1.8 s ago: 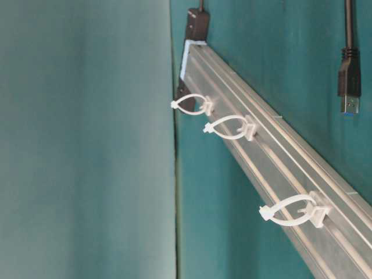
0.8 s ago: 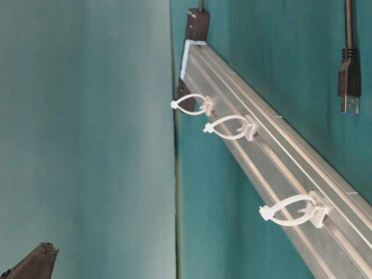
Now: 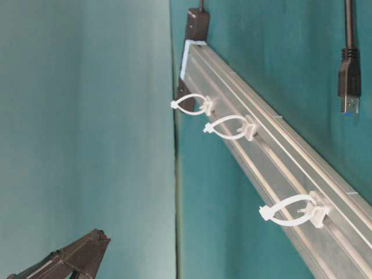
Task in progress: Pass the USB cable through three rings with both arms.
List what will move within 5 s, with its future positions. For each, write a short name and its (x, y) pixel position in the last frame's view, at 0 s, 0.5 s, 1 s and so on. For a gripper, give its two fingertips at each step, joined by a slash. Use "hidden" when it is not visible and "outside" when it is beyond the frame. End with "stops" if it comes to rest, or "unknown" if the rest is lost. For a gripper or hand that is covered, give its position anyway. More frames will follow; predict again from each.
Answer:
black USB cable: (349, 65) (349, 65) (349, 65) (349, 65) (349, 65) (349, 65) (349, 65) (352, 64) (352, 63) (219, 54) (111, 40)
right gripper: outside outside (207, 0)/(248, 0) (273, 22)/(324, 7) (317, 38)/(370, 15) (333, 37)/(371, 17) (354, 28)/(371, 17) (359, 25)/(371, 17) (358, 22)/(367, 16) (228, 15)/(235, 10) (120, 4)/(125, 3)
left gripper: (100, 231)/(109, 238) (99, 230)/(108, 238) (97, 244)/(106, 252) outside outside outside outside outside outside outside outside

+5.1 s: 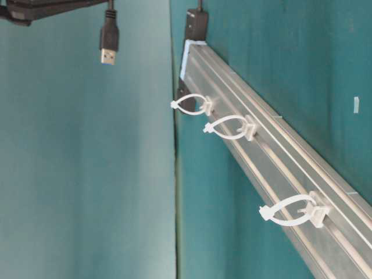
black USB cable: (110, 34) (76, 41) (61, 40) (84, 35) (121, 44) (136, 48) (147, 53) (160, 60) (163, 64) (167, 68) (171, 72)
right gripper: (116, 0)/(121, 0) (83, 14)/(86, 11) (66, 20)/(68, 15) (87, 24)/(90, 19) (126, 48)/(128, 42) (143, 57)/(145, 52) (156, 63)/(158, 57) (168, 68)/(170, 62) (170, 72)/(172, 66) (173, 75)/(175, 69) (178, 81)/(181, 74)

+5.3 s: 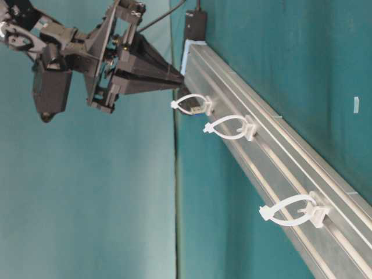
black USB cable: (174, 74) (178, 82) (180, 87) (180, 88) (180, 88) (180, 88) (180, 88) (180, 88) (180, 89) (177, 89) (176, 91)
right gripper: (181, 85)/(184, 78) (188, 89)/(191, 83) (191, 93)/(194, 87) (190, 94)/(193, 89) (190, 94)/(193, 88) (190, 94)/(193, 88) (190, 94)/(193, 88) (191, 94)/(193, 88) (189, 95)/(195, 89) (166, 90)/(182, 74) (153, 98)/(179, 76)
left gripper: outside (6, 264)/(13, 270) (49, 223)/(56, 228) (112, 173)/(120, 185) (175, 130)/(174, 153) (206, 105)/(200, 128) (206, 103)/(202, 119) (206, 105)/(205, 113) (204, 106)/(205, 113) (199, 112)/(201, 119) (193, 115)/(196, 123)

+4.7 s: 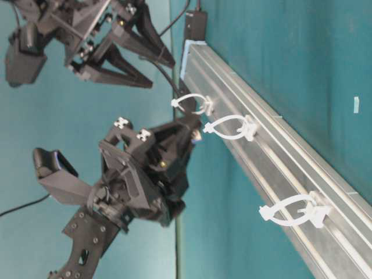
black USB cable: (175, 88) (177, 93) (179, 95) (181, 97) (183, 98) (185, 100) (188, 101) (193, 101) (203, 100) (205, 100) (208, 106)
right gripper: (152, 85)/(173, 65) (155, 106)/(183, 83) (168, 109)/(188, 92) (182, 111)/(193, 101) (193, 113)/(198, 107) (195, 111)/(200, 105) (197, 109)/(202, 103) (203, 106)/(208, 99) (214, 102)/(218, 96) (217, 101)/(221, 95) (219, 110)/(224, 104)
left gripper: (196, 115)/(199, 122) (191, 116)/(195, 124) (193, 116)/(198, 124) (196, 116)/(201, 124) (194, 120)/(201, 129) (175, 138)/(190, 155) (157, 157)/(179, 180) (140, 186)/(169, 213) (136, 225)/(167, 244) (130, 246)/(165, 260) (116, 264)/(155, 272)

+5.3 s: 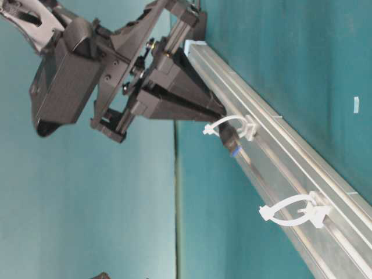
black USB cable: (210, 112) (215, 116) (215, 117) (215, 117) (213, 115) (215, 116) (218, 112) (218, 115) (217, 121) (219, 126) (221, 130)
right gripper: (221, 120)/(226, 113) (226, 121)/(231, 114) (225, 123)/(230, 116) (226, 123)/(231, 116) (227, 123)/(233, 116) (228, 122)/(233, 115) (214, 125)/(235, 98) (199, 119)/(232, 83) (192, 121)/(228, 87) (200, 141)/(237, 107) (219, 155)/(245, 133)
left gripper: (105, 274)/(147, 278) (152, 238)/(184, 249) (206, 146)/(226, 174) (227, 116)/(240, 145) (231, 125)/(237, 135) (233, 126)/(240, 134) (239, 131)/(246, 138) (241, 142)/(248, 149) (237, 151)/(245, 159) (238, 158)/(247, 165) (242, 163)/(251, 170)

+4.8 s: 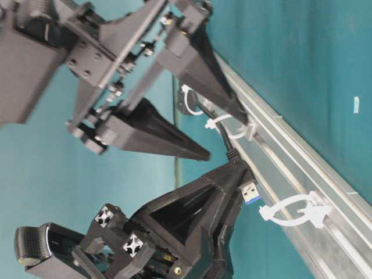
black USB cable: (220, 128) (223, 134) (224, 134) (231, 135) (237, 135) (242, 141) (251, 157) (257, 178) (257, 177) stops
right gripper: (209, 156)/(247, 122) (234, 154)/(243, 148) (237, 155)/(245, 148) (245, 153)/(254, 146) (254, 151)/(262, 144) (261, 158)/(270, 151) (273, 184)/(283, 175) (279, 213)/(290, 202) (281, 211)/(292, 200) stops
left gripper: (241, 162)/(250, 169) (244, 164)/(252, 171) (245, 164)/(253, 171) outside outside outside outside outside outside outside (303, 220)/(314, 231)

